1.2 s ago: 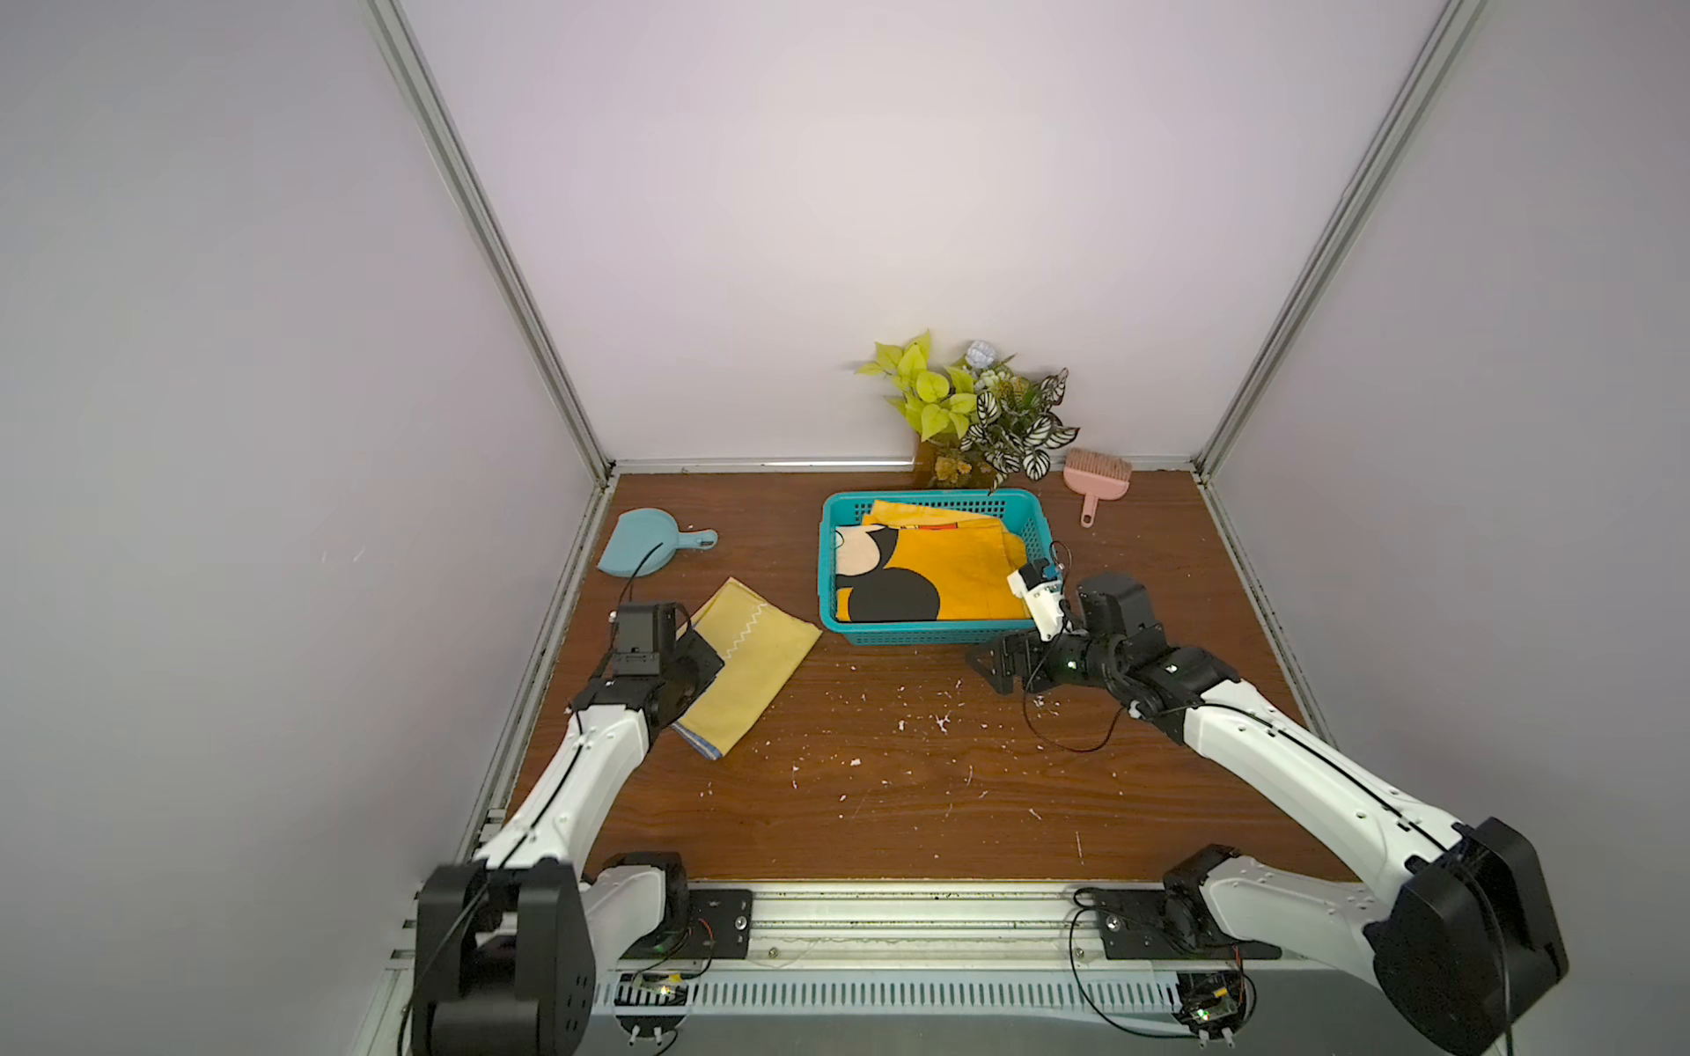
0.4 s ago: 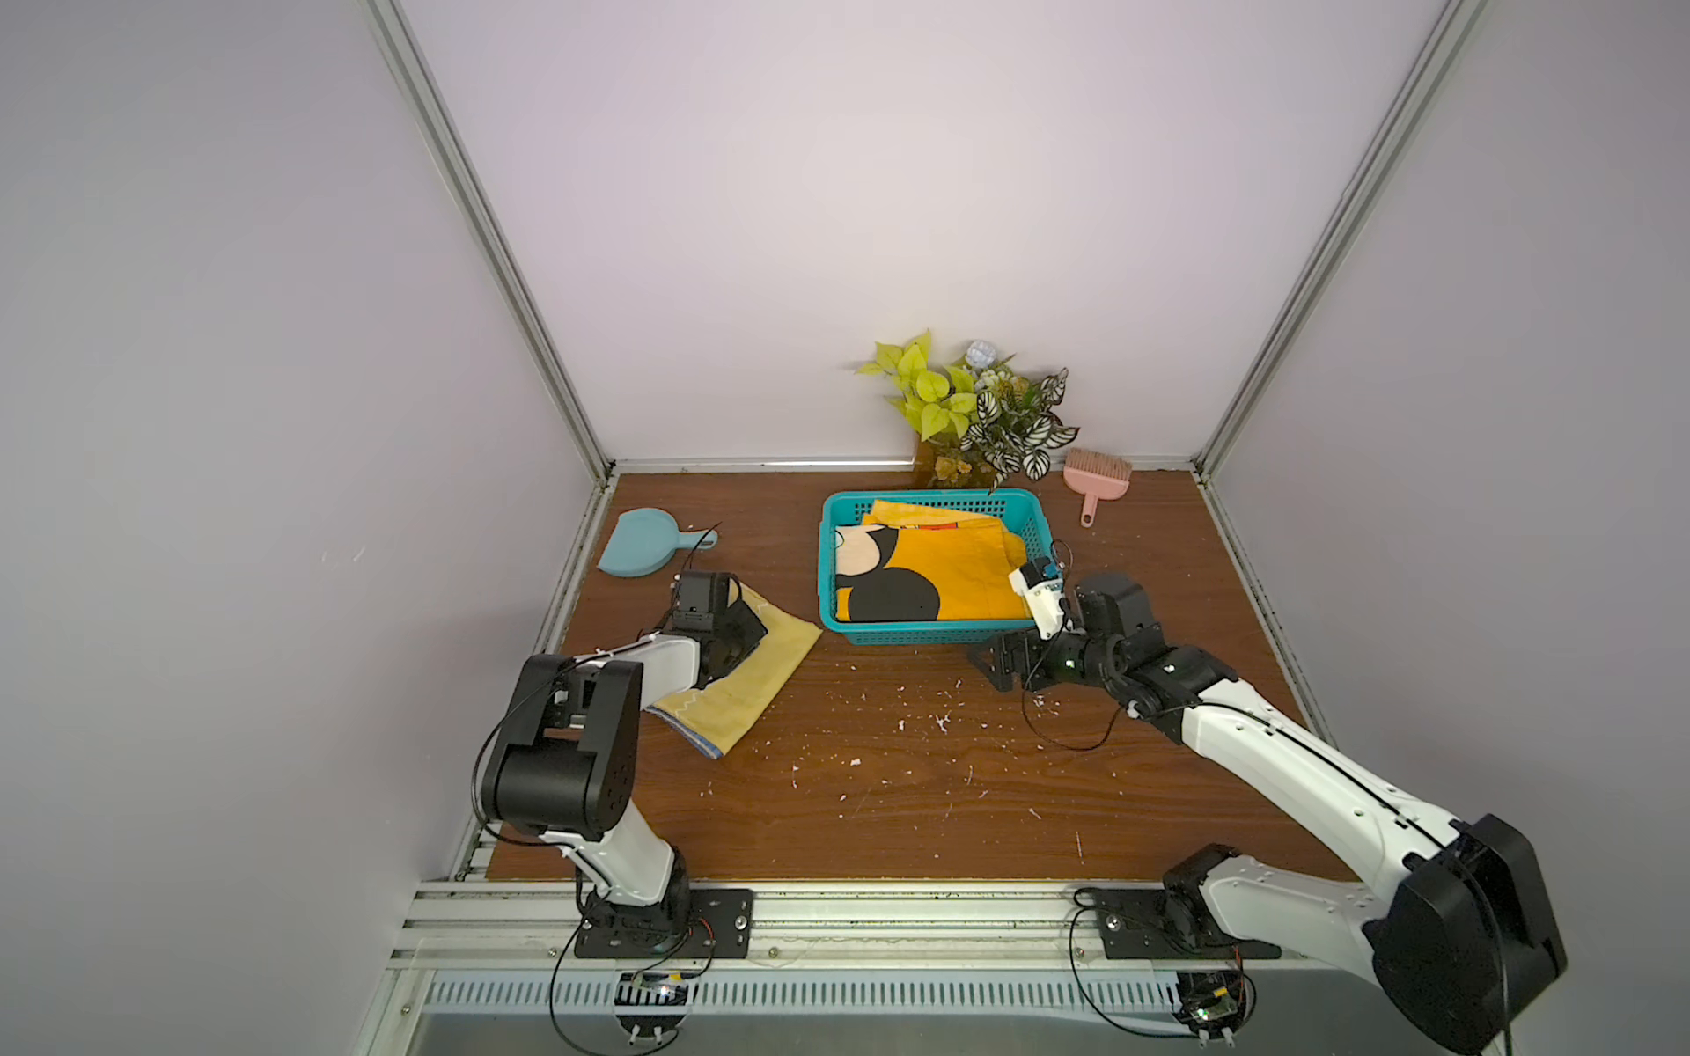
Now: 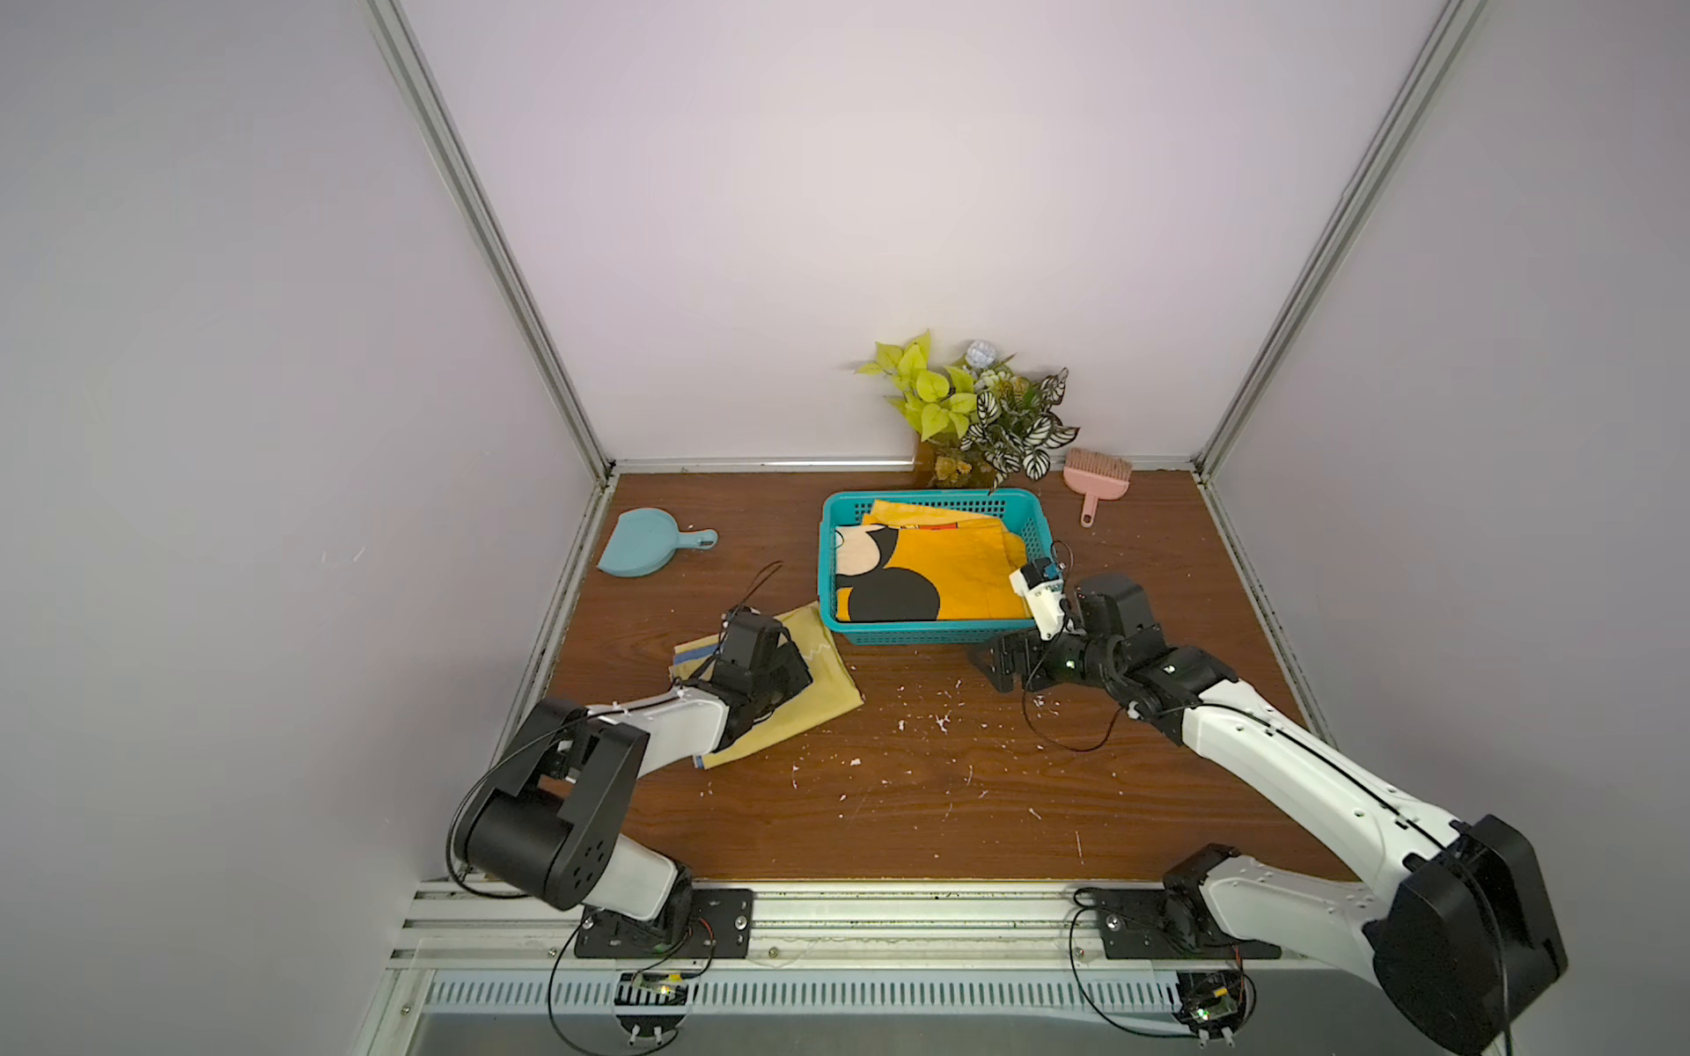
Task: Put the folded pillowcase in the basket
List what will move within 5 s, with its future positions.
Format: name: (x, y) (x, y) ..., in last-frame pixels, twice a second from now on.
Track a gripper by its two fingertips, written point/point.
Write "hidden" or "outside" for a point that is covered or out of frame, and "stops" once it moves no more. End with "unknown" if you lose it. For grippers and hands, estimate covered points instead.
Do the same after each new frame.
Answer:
folded yellow pillowcase: (766, 684) (811, 734) (844, 746) (889, 751) (914, 752) (916, 751) (926, 747) (932, 740) (929, 715) (932, 597) (932, 550)
robot's left gripper: (804, 673)/(804, 673) (869, 726)/(869, 726) (896, 732)/(896, 732) (966, 754)/(966, 754) (925, 730)/(970, 731) (806, 771)/(853, 758) (850, 746)/(893, 731) (871, 747)/(872, 747) (903, 711)/(903, 711) (907, 592)/(907, 592) (877, 529)/(877, 529)
robot's right gripper: (970, 653)/(1014, 641) (974, 652)/(1021, 639) (978, 654)/(1026, 640) (998, 643)/(1048, 635) (1019, 643)/(1067, 639) (979, 734)/(1022, 723) (956, 744)/(1000, 733) (974, 740)/(974, 740) (955, 697)/(956, 696) (953, 584)/(955, 584) (977, 542)/(978, 542)

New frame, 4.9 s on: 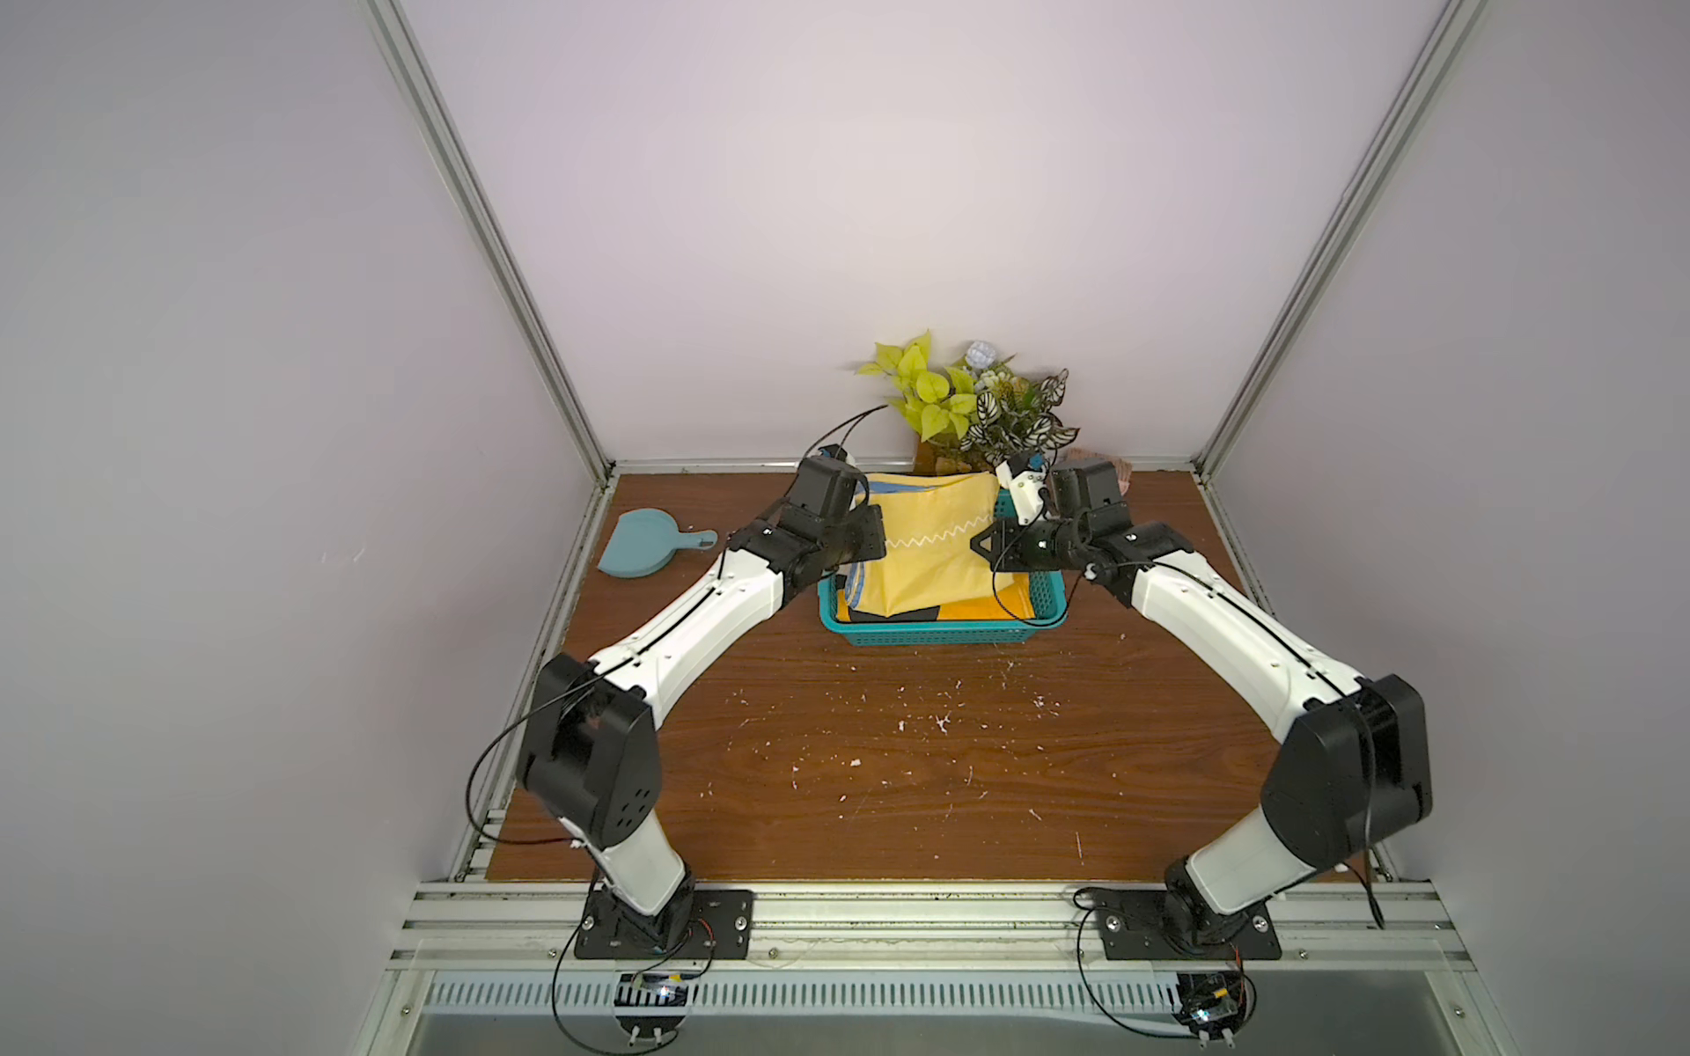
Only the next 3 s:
robot's left gripper: (876, 529)/(877, 529) (847, 538)/(883, 531) (723, 501)/(791, 487) (638, 623)/(702, 604) stops
robot's right gripper: (973, 541)/(975, 541) (975, 544)/(1002, 546) (1038, 519)/(1100, 520) (1092, 574)/(1157, 586) (1113, 591)/(1178, 601) (1106, 628)/(1170, 633) (1102, 610)/(1167, 613)

